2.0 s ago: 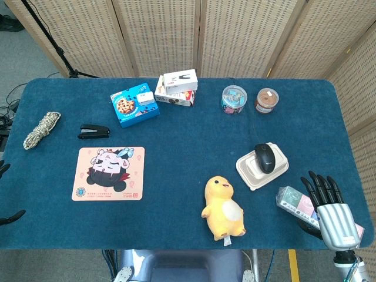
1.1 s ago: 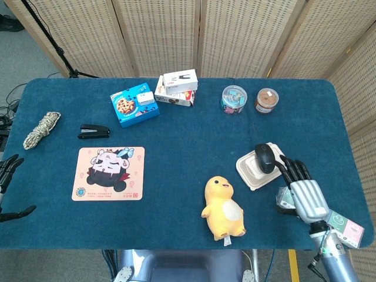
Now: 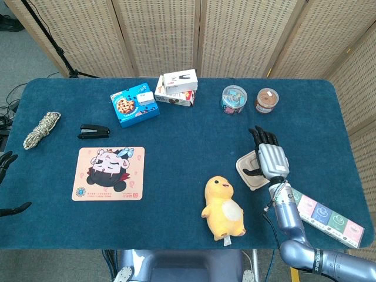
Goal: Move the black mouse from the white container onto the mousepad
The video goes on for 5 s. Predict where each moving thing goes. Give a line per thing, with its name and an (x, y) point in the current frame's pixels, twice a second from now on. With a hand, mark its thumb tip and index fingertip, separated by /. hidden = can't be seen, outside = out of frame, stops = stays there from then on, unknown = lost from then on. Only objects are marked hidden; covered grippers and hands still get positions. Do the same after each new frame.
black wired mouse: (265, 158) (265, 158) (265, 158) (265, 158) (263, 157) (237, 158) (198, 162) (180, 166) (177, 167) stops
left robot hand: (31, 203)/(18, 156) (32, 203)/(18, 155) (32, 202)/(19, 155) (32, 203)/(19, 156) (32, 203)/(19, 156) (30, 203)/(17, 155) (28, 204)/(14, 156) (26, 202)/(12, 155) (26, 202)/(11, 155) (35, 202)/(24, 156) (66, 198)/(66, 157)
right robot hand: (243, 170)/(249, 129) (247, 169)/(255, 129) (249, 167)/(258, 132) (251, 165)/(257, 139) (251, 158)/(254, 144) (229, 163)/(228, 148) (191, 168)/(188, 151) (172, 169)/(168, 154) (168, 180)/(162, 146) (188, 172)/(181, 131) (237, 167)/(235, 124)

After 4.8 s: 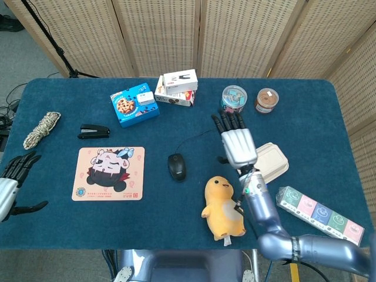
black wired mouse: (177, 167) (177, 167) (177, 167) (177, 167) (177, 167) (178, 167) (178, 166) (152, 163) (112, 167) (89, 181) (86, 187)
clear tub of binder clips: (234, 100) (234, 100) (234, 100) (234, 100) (234, 100) (234, 100) (234, 100) (234, 100) (227, 100) (224, 100) (224, 100)
left robot hand: (48, 202)/(41, 156) (95, 191)/(105, 159) (143, 180)/(167, 162) (166, 171)/(185, 157) (171, 170)/(189, 156) (175, 174)/(189, 162) (177, 176)/(189, 166) (150, 175)/(163, 163) (109, 176)/(122, 164) (85, 190)/(98, 179) (82, 197)/(96, 187)
right robot hand: (217, 158)/(212, 116) (266, 180)/(269, 138) (307, 199)/(318, 157) (317, 193)/(332, 152) (314, 192)/(330, 151) (315, 191)/(331, 150) (316, 192)/(331, 150) (313, 194)/(326, 151) (304, 196)/(314, 154) (299, 198)/(308, 157) (297, 198)/(306, 158)

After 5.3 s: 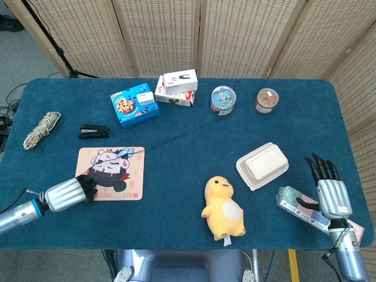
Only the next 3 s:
black wired mouse: (86, 190) (85, 187) (81, 187) (78, 185) stops
left robot hand: (83, 200)/(97, 191) (82, 199)/(95, 189) (79, 198)/(92, 189) (76, 196)/(93, 184) (75, 194)/(95, 178) (67, 185)/(88, 167) (51, 169)/(65, 143)

